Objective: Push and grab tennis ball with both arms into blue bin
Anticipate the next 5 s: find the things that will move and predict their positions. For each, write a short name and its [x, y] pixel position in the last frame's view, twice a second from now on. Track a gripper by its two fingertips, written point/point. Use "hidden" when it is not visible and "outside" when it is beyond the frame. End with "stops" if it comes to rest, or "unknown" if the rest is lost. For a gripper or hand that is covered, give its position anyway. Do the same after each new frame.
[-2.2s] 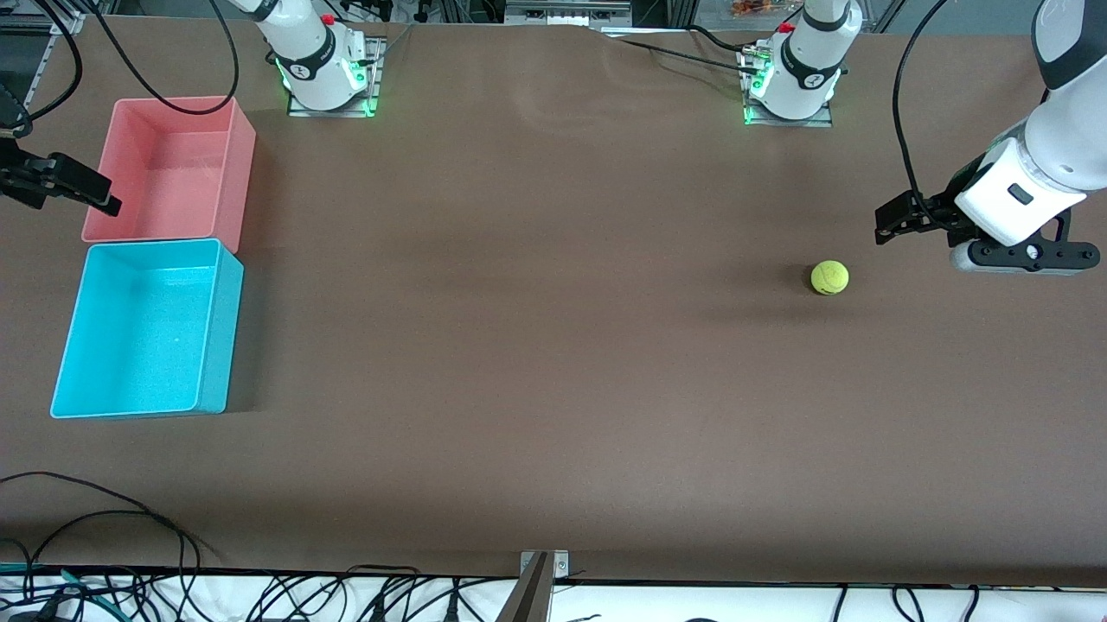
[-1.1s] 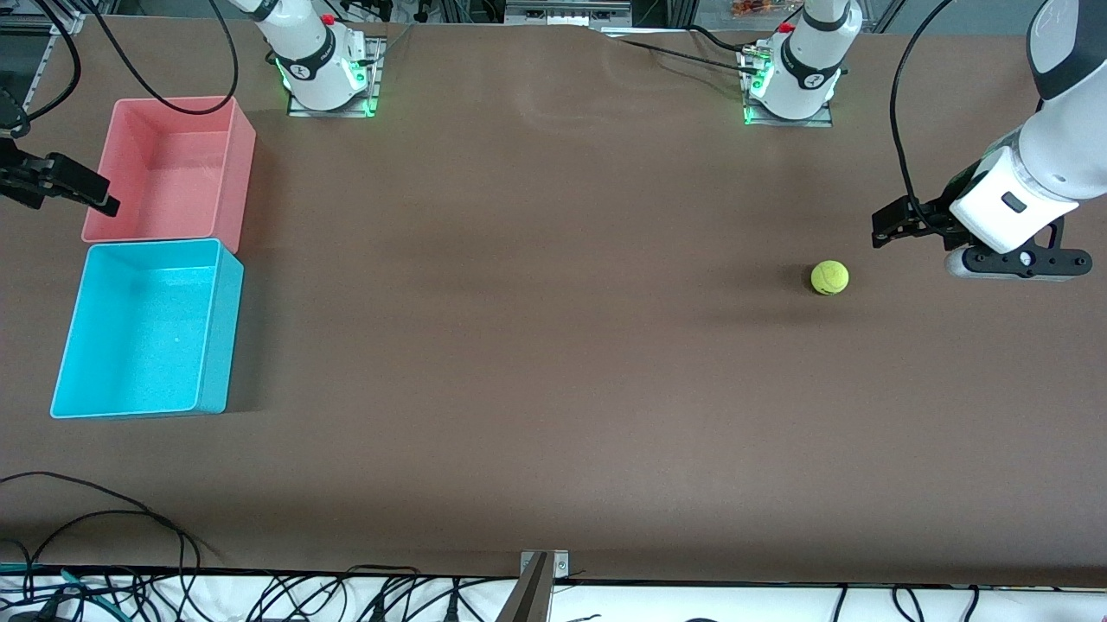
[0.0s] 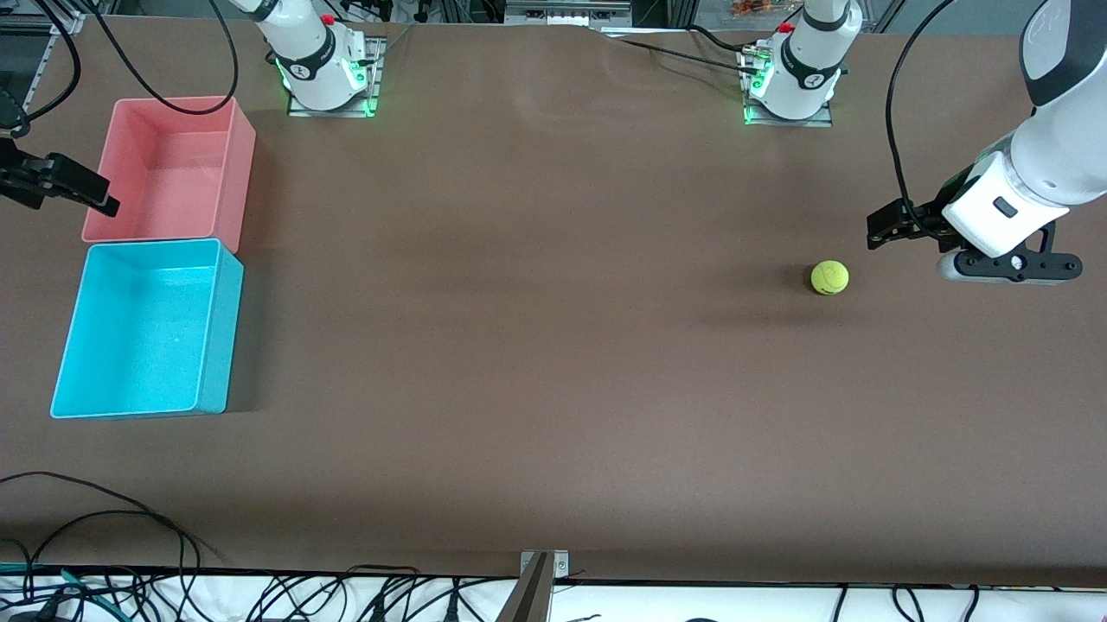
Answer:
robot's left gripper: [873, 241]/[938, 244] [873, 241]/[937, 244] [872, 241]/[937, 244] [871, 241]/[936, 244] [871, 241]/[936, 244] [886, 244]/[924, 249] [942, 265]/[945, 267] [938, 290]/[938, 291] [904, 279]/[904, 279] [893, 264]/[893, 264] [893, 276]/[893, 276]

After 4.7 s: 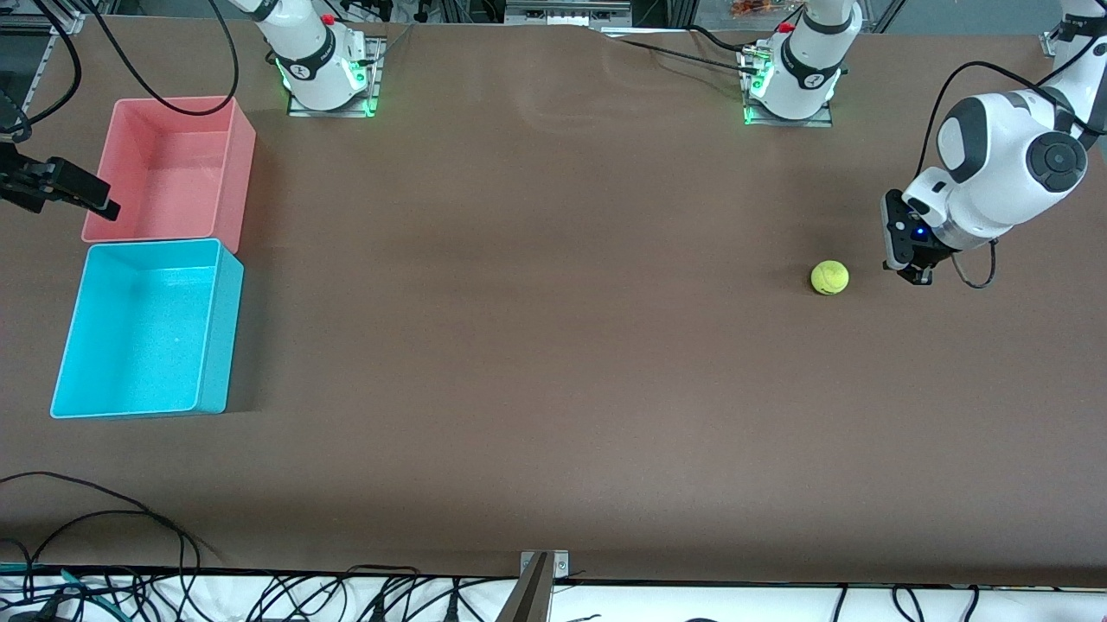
yellow tennis ball: [830, 276] [830, 276] [830, 276] [827, 275] [749, 252] [672, 229] [605, 214] [548, 207] [512, 207] [482, 210] [465, 212]
robot's left gripper: [890, 267]/[890, 267] [888, 280]/[888, 281] [887, 285]/[887, 286] [857, 289]/[857, 289] [763, 279]/[763, 279] [824, 285]/[824, 285] [920, 264]/[920, 264] [942, 254]/[951, 259] [934, 272]/[964, 281] [925, 273]/[983, 289] [881, 276]/[939, 290]
robot's right gripper: [43, 206]/[113, 214] [43, 206]/[113, 214] [43, 206]/[113, 214] [43, 206]/[113, 214] [43, 207]/[112, 214] [43, 207]/[112, 215] [129, 227]/[196, 227] [224, 221]/[285, 213] [337, 210]/[389, 193] [402, 211]/[450, 197] [444, 224]/[487, 212]

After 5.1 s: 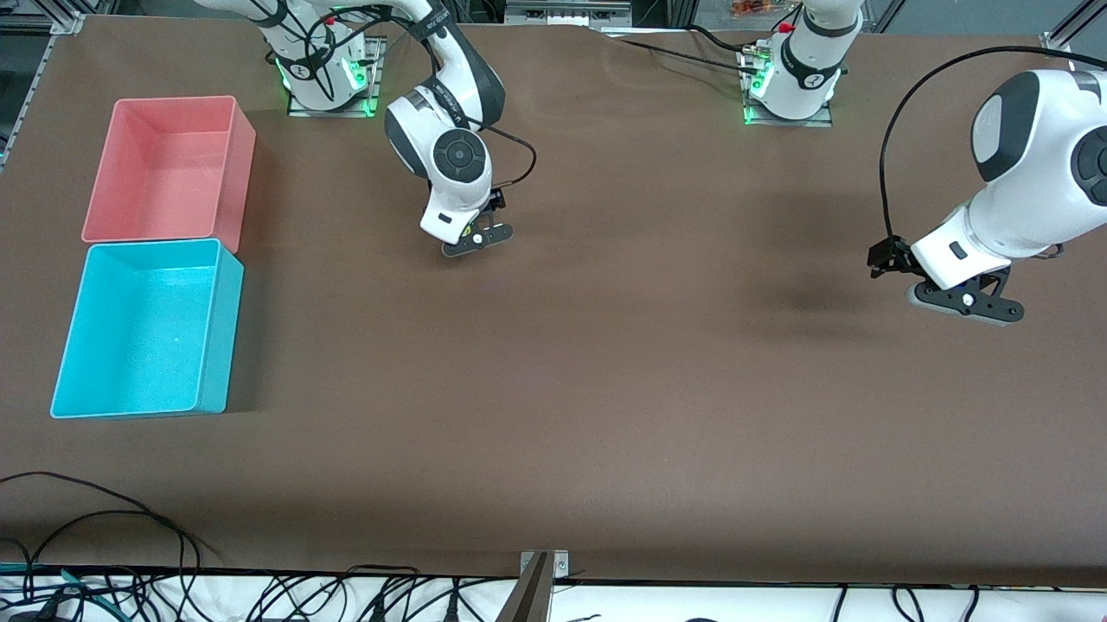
yellow tennis ball: [465, 213] [465, 214] hidden [464, 226] [442, 253] [312, 299] [208, 283] [189, 274] [189, 270] [199, 271] [206, 273]
robot's left gripper: [876, 271]/[934, 284] [851, 257]/[912, 267] [892, 242]/[959, 247] [893, 238]/[964, 245] [895, 235]/[968, 243] [885, 239]/[956, 249] [879, 238]/[950, 248] [878, 231]/[948, 241] stops
robot's right gripper: [443, 224]/[485, 212] [435, 224]/[477, 213] [439, 232]/[479, 221] [445, 236]/[473, 228] [421, 258]/[454, 251] [285, 307]/[323, 295] [184, 290]/[219, 276] [171, 281]/[197, 267] [178, 279]/[199, 265] [178, 282]/[204, 263] [156, 288]/[186, 267]

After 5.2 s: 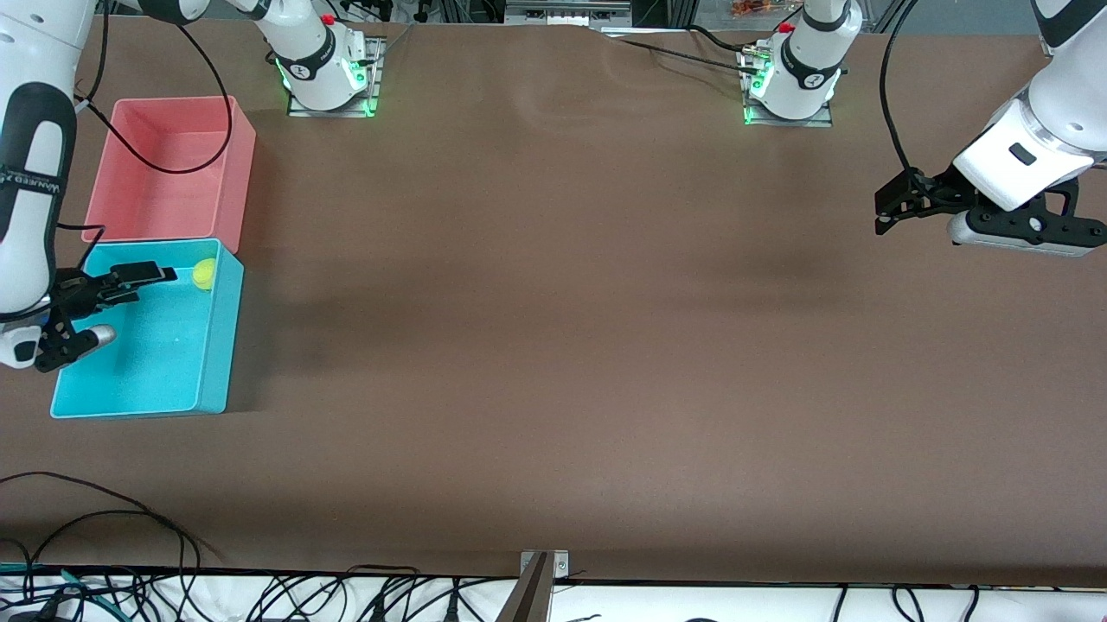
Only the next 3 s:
robot's right gripper: [138, 293]/[173, 273] [118, 306]/[170, 293] [80, 298]/[142, 294] [81, 272]/[147, 274] [93, 240]/[156, 247] [91, 229]/[155, 236] [86, 216]/[151, 223]

